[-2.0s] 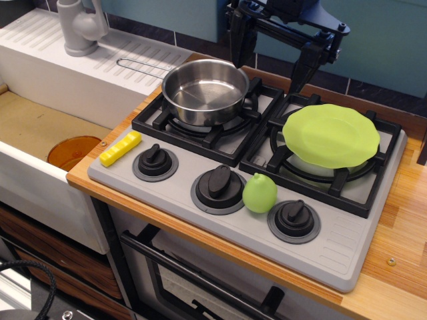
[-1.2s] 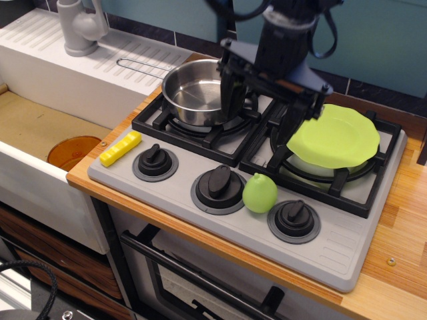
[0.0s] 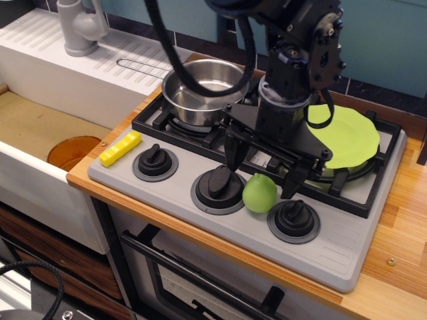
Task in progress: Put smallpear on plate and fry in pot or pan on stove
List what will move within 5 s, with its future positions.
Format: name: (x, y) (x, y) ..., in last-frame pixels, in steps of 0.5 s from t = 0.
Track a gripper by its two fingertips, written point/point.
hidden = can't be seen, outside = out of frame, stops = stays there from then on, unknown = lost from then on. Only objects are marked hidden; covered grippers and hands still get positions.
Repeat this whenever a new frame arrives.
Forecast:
small green pear: (260, 193) (259, 193) (257, 194) (258, 187) (273, 135) (297, 73) (310, 63) (302, 104) (305, 115) (308, 126) (311, 137)
black robot gripper: (232, 170)/(286, 198) (234, 182)/(284, 209) (238, 187)/(278, 206) (242, 180)/(278, 199) (257, 129)/(295, 148) (281, 73)/(318, 88) (294, 63)/(329, 76) (283, 97)/(320, 112) (275, 82)/(317, 97) (267, 67)/(315, 83) (259, 52)/(313, 69)

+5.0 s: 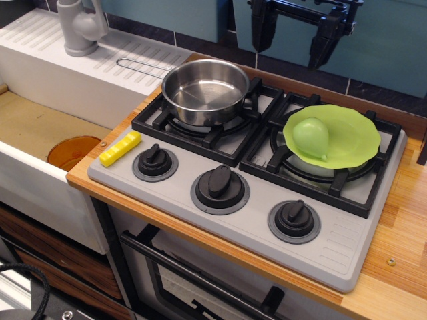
yellow crinkle fry: (121, 148) (121, 148) (121, 148) (121, 148) (121, 148) (121, 148) (121, 148) (121, 148) (119, 148) (114, 148) (111, 148)
black robot gripper: (259, 52)/(313, 69) (247, 52)/(299, 69) (165, 43)/(212, 63) (84, 34)/(124, 57) (66, 35)/(104, 59) (71, 45)/(109, 70) (96, 97)/(135, 124) (95, 116)/(133, 143) (91, 135)/(126, 159) (101, 136)/(124, 153) (109, 139)/(123, 150)

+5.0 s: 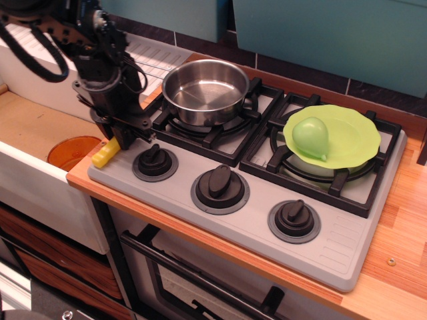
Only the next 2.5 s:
yellow crinkle fry: (111, 148) (108, 140) (101, 97) (152, 56) (190, 62) (212, 94)
black robot gripper: (109, 139)/(123, 150) (109, 132)/(123, 142) (101, 89)/(117, 100) (150, 52)/(166, 61) (179, 46)/(203, 57) (185, 46)/(225, 62)

